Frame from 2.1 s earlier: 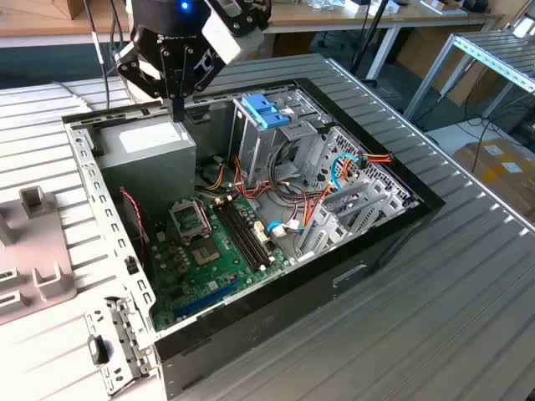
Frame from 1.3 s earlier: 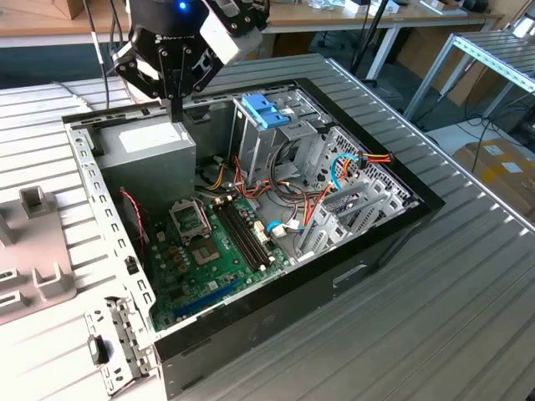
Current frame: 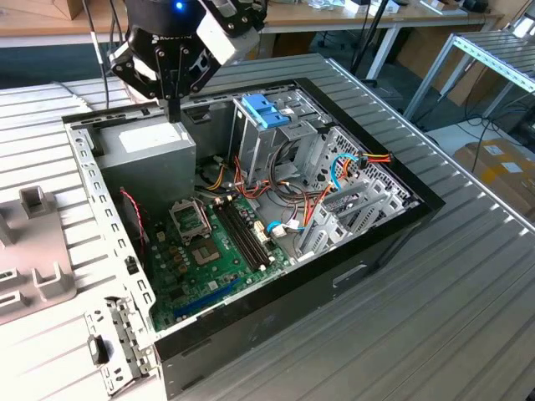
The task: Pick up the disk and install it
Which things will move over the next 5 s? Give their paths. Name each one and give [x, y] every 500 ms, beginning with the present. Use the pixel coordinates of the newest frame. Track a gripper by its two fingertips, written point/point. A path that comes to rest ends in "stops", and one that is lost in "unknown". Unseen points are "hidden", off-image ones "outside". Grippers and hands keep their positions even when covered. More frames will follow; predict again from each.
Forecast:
gripper: [175, 121]/[174, 121] [174, 121]/[173, 121] [172, 122]/[172, 122] [171, 122]/[171, 122] [170, 122]/[170, 122] [169, 122]/[168, 122] [168, 122]/[167, 123] stops

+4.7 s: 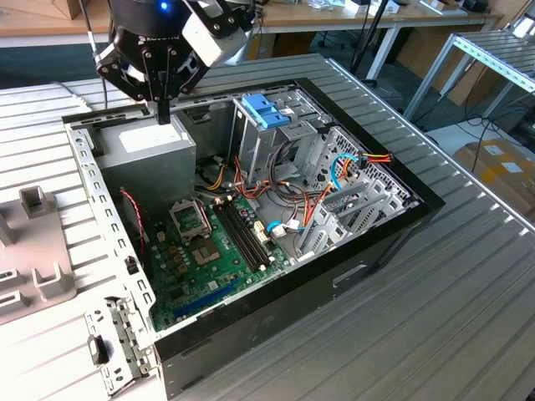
gripper: [165, 123]/[164, 123] [163, 123]/[163, 123] [162, 124]/[162, 124] [161, 124]/[161, 124] [160, 124]/[159, 124] [158, 124]/[157, 125] [157, 125]/[156, 125] [155, 125]/[155, 125] [154, 125]/[154, 125] stops

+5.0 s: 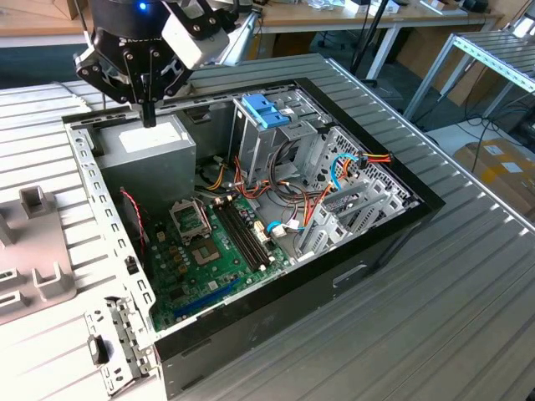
gripper: [151, 126]/[151, 126] [149, 126]/[148, 126] [147, 127]/[147, 127] [146, 127]/[145, 127] [143, 128]/[143, 128] [141, 128]/[141, 128] [140, 128]/[139, 128] [137, 129]/[137, 129] [135, 129]/[134, 129] [132, 130]/[132, 130] [130, 130]/[130, 130]

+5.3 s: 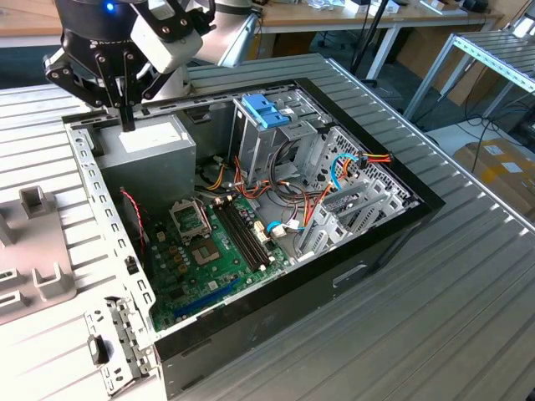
gripper: [130, 130]/[129, 131] [129, 131]/[128, 131] [128, 131]/[127, 131] [127, 131]/[126, 131] [126, 131]/[125, 131] [124, 132]/[124, 132] [123, 132]/[122, 132] [121, 132]/[120, 132] [118, 133]/[118, 133] [115, 134]/[115, 134] [113, 134]/[112, 134]

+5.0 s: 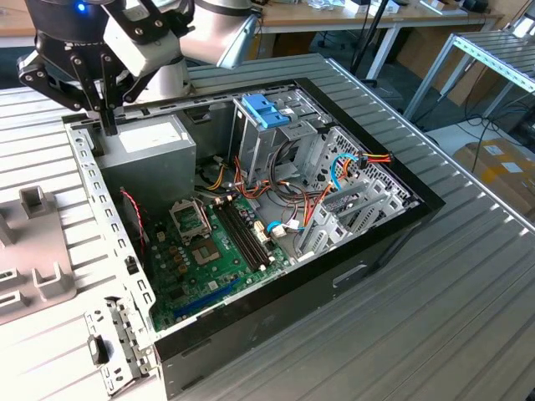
gripper: [113, 134]/[112, 134] [110, 135]/[109, 135] [107, 135]/[107, 135] [104, 136]/[104, 136] [102, 136]/[102, 136] [100, 137]/[99, 137] [98, 137]/[97, 137] [95, 138]/[95, 138] [92, 138]/[92, 139] [89, 139]/[88, 139] [85, 140]/[85, 140]

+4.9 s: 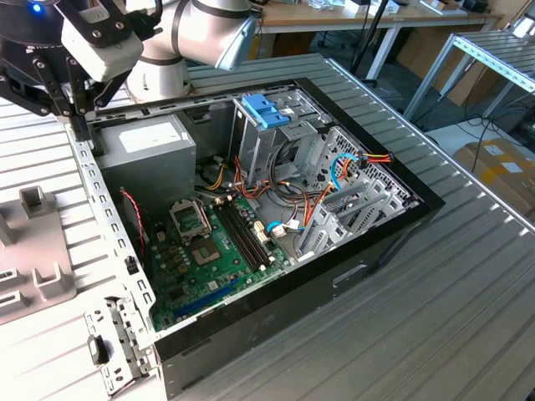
gripper: [86, 140]/[85, 140] [83, 141]/[82, 141] [79, 141]/[78, 141] [76, 142]/[75, 142] [73, 143]/[73, 143] [70, 143]/[70, 143] [67, 144]/[66, 144] [63, 145]/[63, 145] [60, 145]/[60, 145] [58, 146]/[57, 146] [54, 147]/[54, 147]

